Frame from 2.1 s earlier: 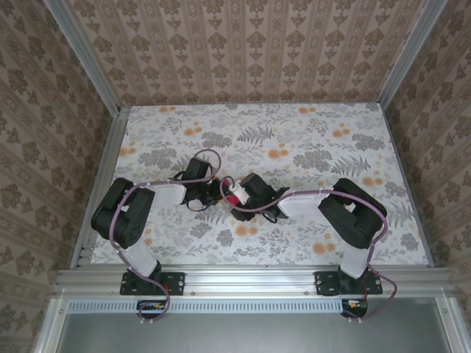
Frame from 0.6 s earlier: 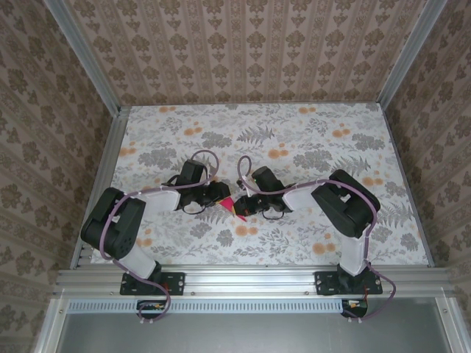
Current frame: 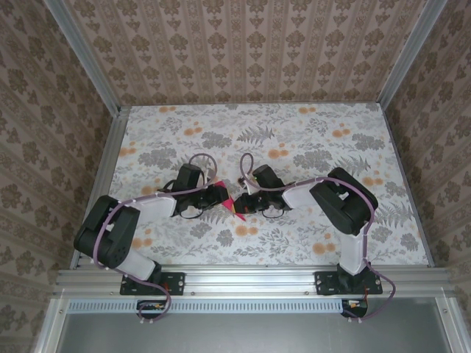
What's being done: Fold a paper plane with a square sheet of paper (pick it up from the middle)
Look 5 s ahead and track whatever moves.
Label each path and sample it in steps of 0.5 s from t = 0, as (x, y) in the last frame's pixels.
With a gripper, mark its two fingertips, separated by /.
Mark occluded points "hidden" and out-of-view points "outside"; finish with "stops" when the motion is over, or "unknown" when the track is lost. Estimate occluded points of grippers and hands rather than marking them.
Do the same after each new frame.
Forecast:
robot's right gripper: (233, 210)/(233, 210) (233, 209)/(234, 209) (234, 208)/(234, 208) (234, 208)/(234, 208) (234, 208)/(235, 208) (235, 209)/(238, 209) (236, 209)/(239, 210) stops

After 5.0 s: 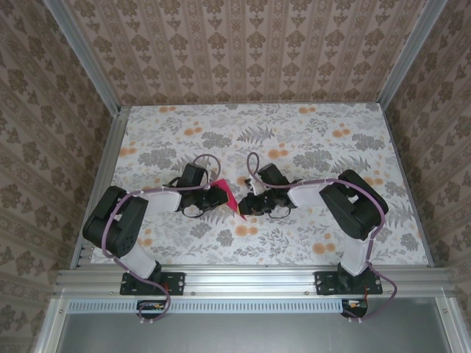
robot's right gripper: (238, 212)/(240, 213) (238, 212)/(241, 212) (236, 207)/(241, 206) (234, 209)/(240, 207) (237, 208)/(237, 208) (235, 205)/(235, 205) (234, 208)/(234, 208) (235, 208)/(235, 208) stops

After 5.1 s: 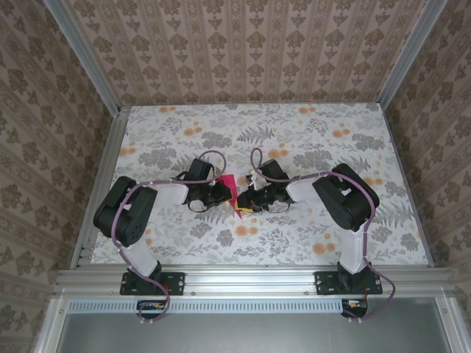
robot's right gripper: (235, 207)/(238, 209) (235, 208)/(237, 209) (236, 209)/(237, 209) (236, 209)/(237, 209) (237, 209)/(237, 209) (237, 210)/(239, 210) (240, 213)/(241, 213) (241, 214)/(242, 214) (240, 211)/(244, 211) (238, 215)/(243, 214) (241, 215)/(243, 215)

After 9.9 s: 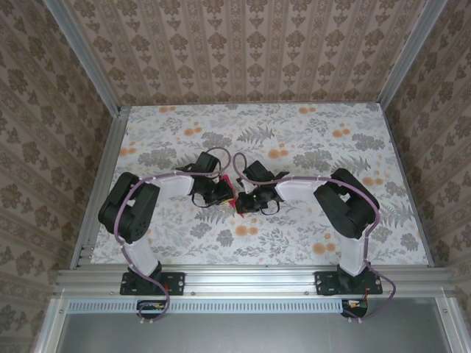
robot's left gripper: (229, 199)/(232, 198) (227, 191)/(230, 189) (224, 193)/(227, 192) (222, 196)/(225, 194) (222, 193)/(225, 192) (216, 186)/(219, 185) (207, 180)/(210, 179) (208, 176)/(211, 175) (227, 195)/(230, 194) stops

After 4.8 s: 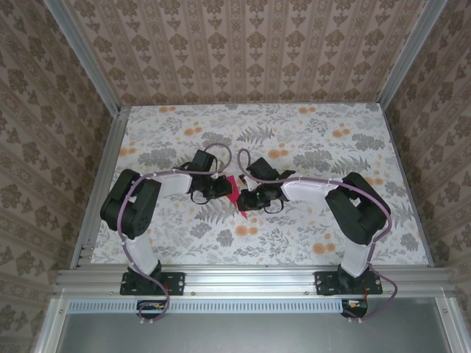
red folded paper: (232, 192) (232, 193) (231, 193) (232, 193) (233, 194) (233, 195) (242, 191) (255, 186) (256, 188) (258, 190) (258, 192)
robot's left gripper: (228, 193)/(231, 192) (228, 193)/(230, 192) (214, 182)/(217, 181) (201, 174)/(209, 170) (210, 190)/(226, 186) (222, 195)/(235, 194) (230, 196)/(230, 196) (248, 185)/(248, 185) (249, 191)/(249, 191) stops
robot's right gripper: (239, 208)/(241, 208) (238, 210)/(240, 210) (240, 212)/(242, 212) (239, 206)/(247, 205) (262, 194)/(279, 192) (268, 194)/(288, 192) (268, 192)/(288, 191) (269, 191)/(285, 192) (262, 202)/(274, 203) (255, 203)/(263, 203) (254, 203)/(263, 203)

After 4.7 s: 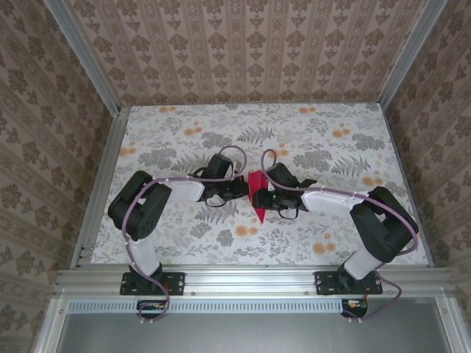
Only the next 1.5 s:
robot's left gripper: (248, 192)/(249, 192) (248, 192)/(249, 192) (241, 194)/(245, 193) (211, 185)/(220, 182)

